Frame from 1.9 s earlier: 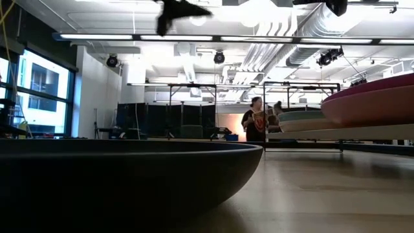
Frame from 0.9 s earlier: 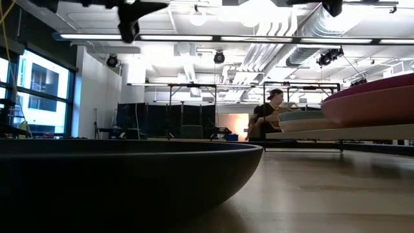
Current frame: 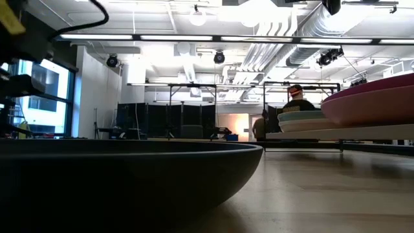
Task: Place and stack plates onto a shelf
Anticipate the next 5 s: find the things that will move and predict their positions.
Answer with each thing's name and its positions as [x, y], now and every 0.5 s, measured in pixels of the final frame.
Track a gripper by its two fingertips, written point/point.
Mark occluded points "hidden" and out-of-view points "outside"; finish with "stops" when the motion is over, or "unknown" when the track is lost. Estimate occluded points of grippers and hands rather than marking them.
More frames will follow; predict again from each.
dark teal plate: hidden hidden [3, 133] [74, 79] [181, 42] [313, 36] [375, 42] [380, 71] [390, 81] [397, 84] [397, 84]
black plate: [116, 181] [116, 181] [129, 183] stops
robot's left gripper: outside outside outside [84, 58]/[84, 58] [155, 67]/[155, 67] [261, 68]/[261, 68] [308, 72]/[308, 72] [313, 66]/[318, 61] [303, 53]/[316, 37] [234, 3]/outside outside
robot's right gripper: outside outside/[291, 11] [291, 2]/[294, 15] [291, 3]/[294, 15] outside/[304, 13] outside outside outside outside outside/[309, 1] outside/[295, 9]

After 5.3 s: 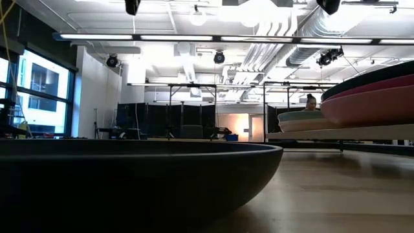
black plate: [131, 183] [131, 183] [131, 183] [131, 183] [136, 165] [154, 110] [248, 66] [343, 23] [382, 41] [391, 57] [397, 69]
robot's right gripper: outside outside/[228, 13] [189, 114]/[201, 132] [199, 151]/[212, 165] [208, 170]/[213, 174] [205, 114]/[205, 114] [239, 44]/[239, 44] [342, 53]/[342, 53] [386, 64]/[386, 64] [393, 80]/[393, 80] [392, 76]/[392, 83]

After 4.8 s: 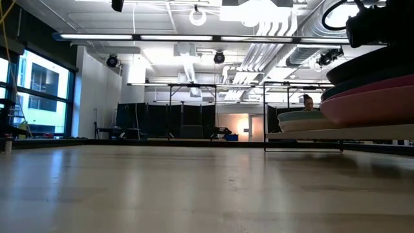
robot's left gripper: outside outside outside outside outside outside [117, 6]/[117, 6] [111, 19]/[111, 19] [108, 39]/[108, 39] [108, 53]/[108, 53] [108, 53]/[108, 53]
robot's right gripper: [401, 78]/[401, 80] [372, 46]/[373, 66] [345, 24]/[348, 48] outside outside outside outside outside outside outside outside

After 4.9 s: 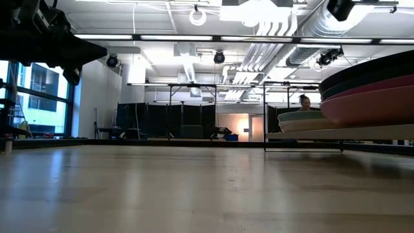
robot's right gripper: outside outside [339, 9]/[339, 9] [336, 23]/[336, 23] [336, 49]/[336, 49] stops

